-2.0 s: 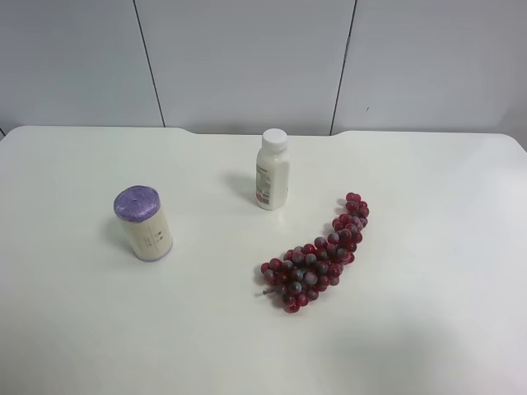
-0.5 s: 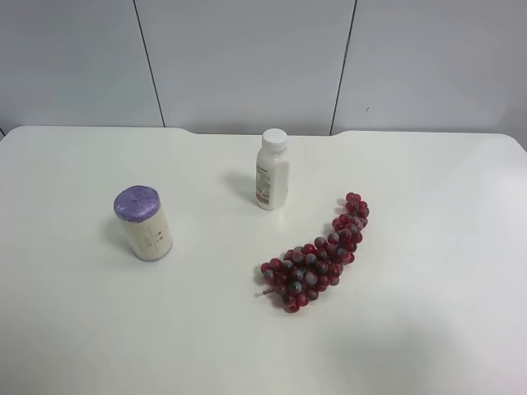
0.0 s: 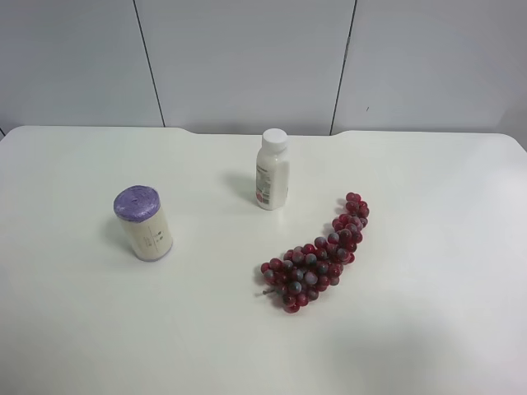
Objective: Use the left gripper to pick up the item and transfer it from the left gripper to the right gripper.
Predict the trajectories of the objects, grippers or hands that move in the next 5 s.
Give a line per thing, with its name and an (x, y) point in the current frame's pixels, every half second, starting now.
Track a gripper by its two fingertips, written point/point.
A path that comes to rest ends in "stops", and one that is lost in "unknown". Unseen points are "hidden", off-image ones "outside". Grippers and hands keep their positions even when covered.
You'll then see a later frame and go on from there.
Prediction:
cream-wrapped roll with purple ends: (143, 224) (143, 224) (143, 224) (143, 224) (143, 224) (143, 224) (145, 225) (147, 222) (157, 215) (209, 205) (241, 221)
left gripper: outside (57, 214)/(33, 211) (130, 215)/(95, 212) (158, 223)/(124, 218) (166, 235)/(132, 227) (169, 238)/(135, 229) (166, 235)/(134, 227) (167, 223)/(135, 219) (179, 206)/(145, 207) (229, 185)/(193, 198) (259, 194)/(221, 212)

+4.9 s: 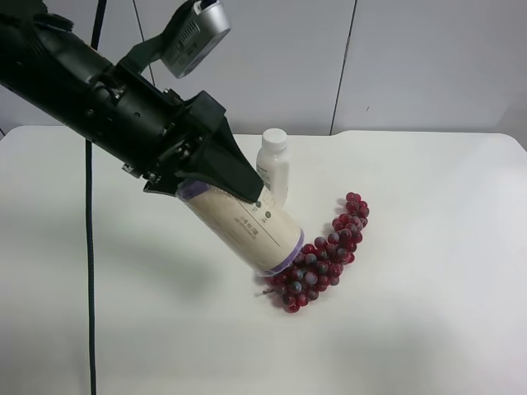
cream-wrapped roll with purple ends: (240, 221) (246, 221) (249, 222) (249, 226) (252, 227) (264, 220) (267, 218) stops
left gripper: (258, 194)/(221, 212) (263, 194)/(225, 212) (267, 195)/(228, 213) (267, 197)/(228, 216) (269, 196)/(230, 217) (281, 183)/(238, 209) (283, 180)/(240, 207) (283, 180)/(241, 207) (285, 180)/(241, 207) stops
right gripper: outside outside outside (406, 247)/(456, 176) (308, 267)/(355, 190) (281, 269)/(327, 188) (264, 278)/(308, 203) (257, 280)/(299, 206) (260, 280)/(298, 211) (263, 280)/(297, 216) (266, 276)/(296, 218)

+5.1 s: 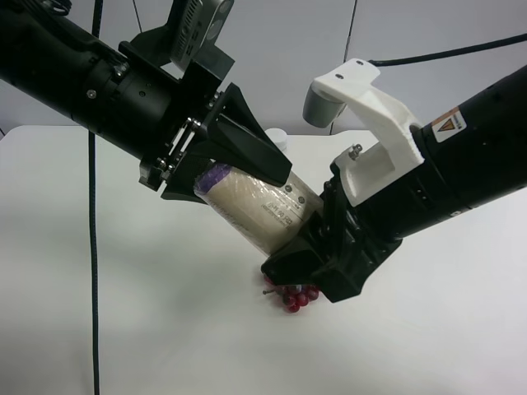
cream-wrapped roll with purple ends: (269, 215) (268, 209) (268, 210) (268, 211) (268, 212) (268, 212) (268, 212) (268, 212) (266, 203) (266, 169) (296, 128)
left gripper: (287, 176)/(243, 205) (304, 156)/(232, 203) (306, 148)/(230, 200) (228, 112)/(166, 162) (151, 77)/(102, 125) (44, 59)/(26, 105) outside outside outside outside outside
right gripper: (267, 275)/(296, 217) (267, 272)/(296, 215) (267, 272)/(296, 215) (267, 272)/(296, 215) (267, 272)/(296, 215) (267, 272)/(296, 215) (267, 272)/(296, 214) (267, 271)/(296, 213) (264, 262)/(295, 205) (266, 230)/(295, 172) (299, 186)/(328, 133)

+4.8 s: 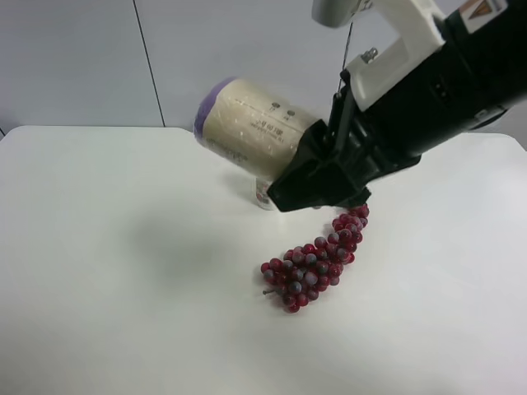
cream-wrapped roll with purple ends: (266, 138) (329, 116) (391, 94) (415, 95) (389, 126) (366, 144) (352, 145) (344, 152) (334, 161) stops
right gripper: (273, 202)/(299, 143) (328, 169)/(359, 121) (383, 136)/(419, 99) (403, 128)/(439, 102) (377, 153)/(411, 135) (355, 166)/(385, 155) (342, 165)/(370, 154) (332, 163)/(367, 154) (323, 163)/(368, 156) (327, 147)/(375, 141) (352, 122)/(408, 114)

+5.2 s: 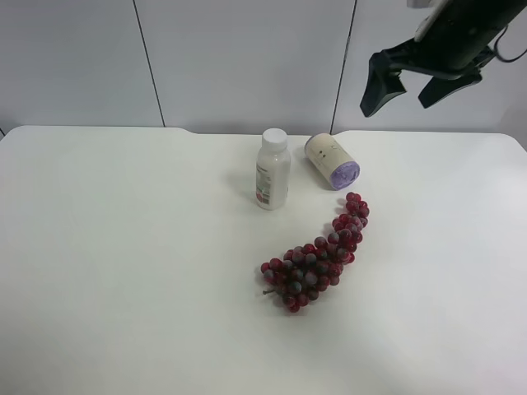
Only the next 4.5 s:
right gripper: (364, 113)/(422, 105) (420, 66)/(494, 58) outside outside outside outside outside outside outside outside

